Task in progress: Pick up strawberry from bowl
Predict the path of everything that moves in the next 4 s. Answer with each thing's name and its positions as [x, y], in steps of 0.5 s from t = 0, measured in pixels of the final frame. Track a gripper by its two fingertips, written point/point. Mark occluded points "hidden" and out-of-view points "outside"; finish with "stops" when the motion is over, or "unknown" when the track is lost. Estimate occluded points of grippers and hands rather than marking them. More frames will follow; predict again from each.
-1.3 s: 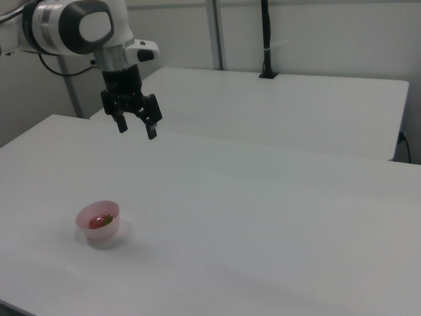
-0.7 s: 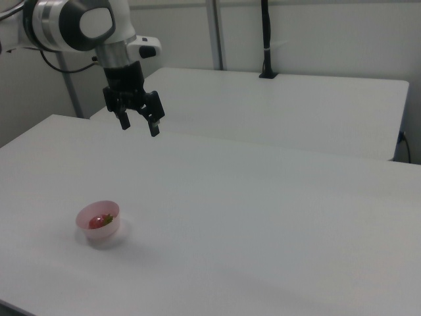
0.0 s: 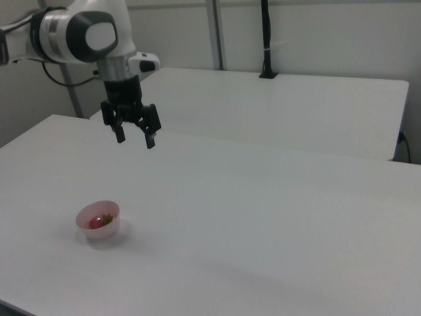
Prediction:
red strawberry: [100, 223] [100, 223] [100, 223] [100, 223] [102, 223] [136, 210] [170, 197] [190, 206] [201, 213]
gripper: [152, 147]/[125, 142] [119, 189]/[95, 187] [112, 213]/[90, 211] [112, 224]/[91, 224] [112, 225]/[93, 225] [109, 198]/[90, 197] [176, 196]/[156, 193] [208, 220]/[187, 217] [197, 183]/[172, 177]

